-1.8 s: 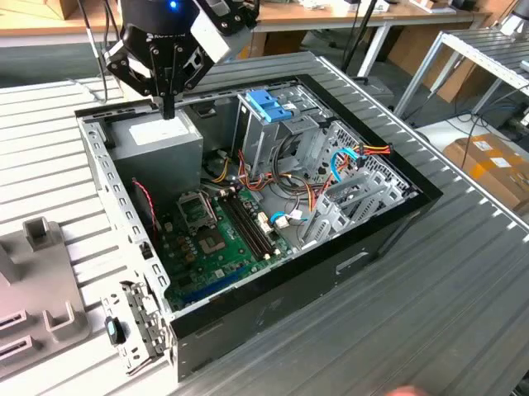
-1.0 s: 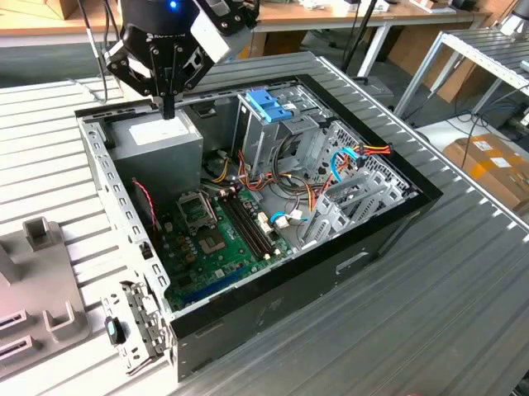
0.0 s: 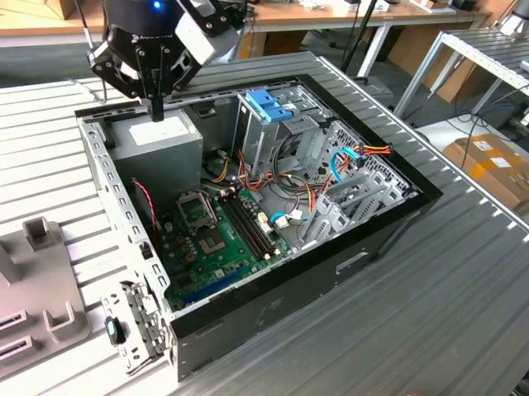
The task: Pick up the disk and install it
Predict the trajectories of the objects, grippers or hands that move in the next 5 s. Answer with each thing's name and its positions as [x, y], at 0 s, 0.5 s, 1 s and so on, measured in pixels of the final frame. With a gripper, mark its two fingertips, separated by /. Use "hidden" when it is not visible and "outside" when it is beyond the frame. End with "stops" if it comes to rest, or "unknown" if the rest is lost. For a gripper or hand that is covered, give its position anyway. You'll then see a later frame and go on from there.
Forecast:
gripper: [157, 120]/[156, 120] [151, 121]/[150, 121] [143, 123]/[143, 123] [135, 124]/[134, 125] [126, 126]/[126, 126] [118, 128]/[117, 128] [111, 130]/[110, 130] [102, 131]/[102, 131] [96, 133]/[96, 133] [90, 134]/[90, 134] [82, 136]/[81, 136]

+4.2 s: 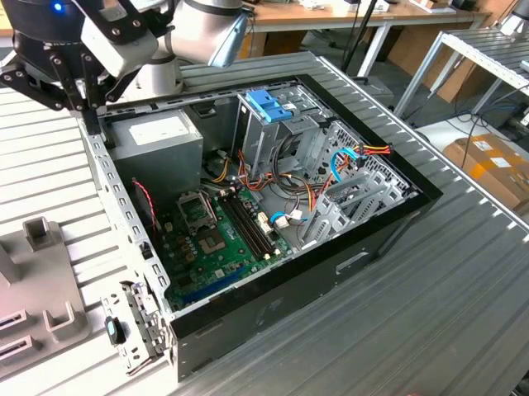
gripper: [94, 133]/[93, 133] [85, 135]/[85, 135] [78, 137]/[78, 137] [68, 139]/[68, 139] [63, 140]/[63, 140] [63, 140]/[63, 140] [62, 140]/[62, 140] [56, 141]/[56, 141] [48, 143]/[47, 143] [37, 145]/[36, 146] [26, 148]/[26, 148]

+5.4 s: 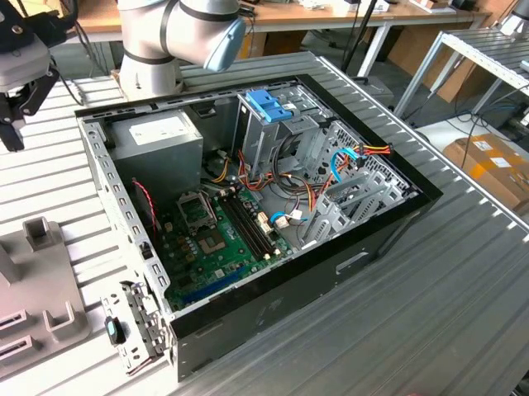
gripper: [17, 150]/[16, 150] [8, 152]/[7, 152] [6, 152]/[5, 152] [5, 152]/[4, 152] [5, 152]/[4, 152] [2, 150]/[1, 150] outside outside stops

